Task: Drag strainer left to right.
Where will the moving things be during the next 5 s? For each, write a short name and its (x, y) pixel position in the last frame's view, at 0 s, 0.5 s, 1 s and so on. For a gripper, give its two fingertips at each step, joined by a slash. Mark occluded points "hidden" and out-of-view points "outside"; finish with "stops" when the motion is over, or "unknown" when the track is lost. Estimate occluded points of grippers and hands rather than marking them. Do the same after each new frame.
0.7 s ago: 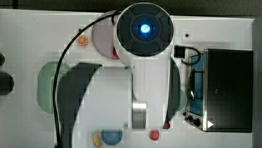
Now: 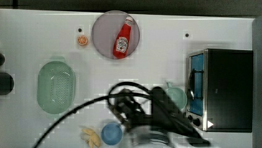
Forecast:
green oval strainer: (56, 87) (56, 87) (56, 87) (56, 87) (57, 87) (60, 87) (72, 84) (84, 80) (100, 82) (118, 83) (136, 85)
gripper: (152, 126)/(128, 97) (82, 105)/(66, 85) (53, 114)/(45, 95) (56, 98)/(53, 80) (71, 95)/(71, 79) (74, 96)/(74, 80) (84, 95)/(84, 79) (97, 89)/(99, 73) (111, 92)/(113, 75) (125, 93)/(125, 77) (143, 94)/(145, 78)

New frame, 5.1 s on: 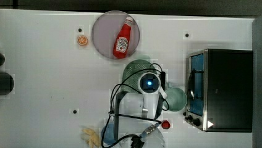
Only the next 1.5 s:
green oval strainer: (140, 85) (147, 88) stops
gripper: (148, 95)/(149, 79) (151, 98)/(151, 81) (142, 95)/(134, 77) (154, 104)/(137, 81)

